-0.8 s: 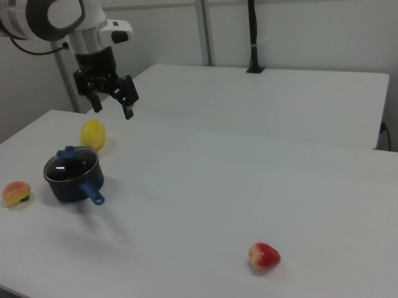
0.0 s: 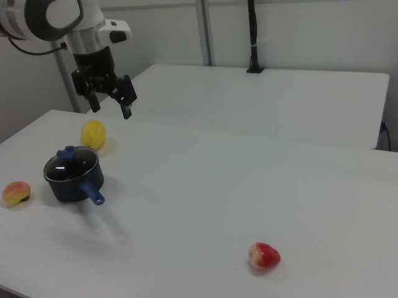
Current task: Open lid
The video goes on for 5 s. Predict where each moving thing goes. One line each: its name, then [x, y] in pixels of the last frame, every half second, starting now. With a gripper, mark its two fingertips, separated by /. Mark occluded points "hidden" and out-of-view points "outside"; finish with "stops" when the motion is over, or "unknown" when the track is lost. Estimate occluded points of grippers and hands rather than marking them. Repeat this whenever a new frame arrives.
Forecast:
glass lid with blue knob: [71, 163] [71, 163] [71, 163] [71, 163] [71, 163] [71, 163] [71, 163] [71, 163] [72, 162] [74, 153] [93, 145]
gripper: [127, 117]/[99, 111] [113, 120]/[88, 112] [78, 123]/[58, 113] [73, 136]/[56, 125] [77, 148]/[60, 138] [78, 154]/[62, 145] [78, 158]/[62, 149] [75, 160]/[61, 153] [74, 160]/[63, 154] [77, 149]/[65, 144] [90, 134]/[75, 132]

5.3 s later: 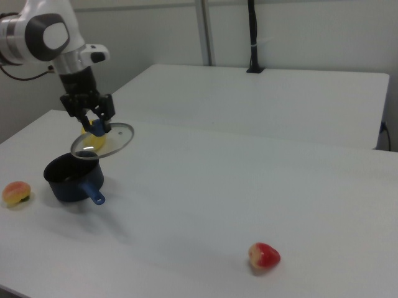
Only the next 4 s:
glass lid with blue knob: [103, 140] [125, 178] [136, 206] [141, 226] [145, 244] stops
gripper: [108, 131]/[90, 130] [137, 156]/[115, 155] [154, 211]/[131, 207] [160, 233]/[139, 230] [152, 236]/[132, 233] [156, 234]/[128, 230] [170, 199]/[141, 194] [151, 156]/[124, 147] [127, 128]/[103, 120]

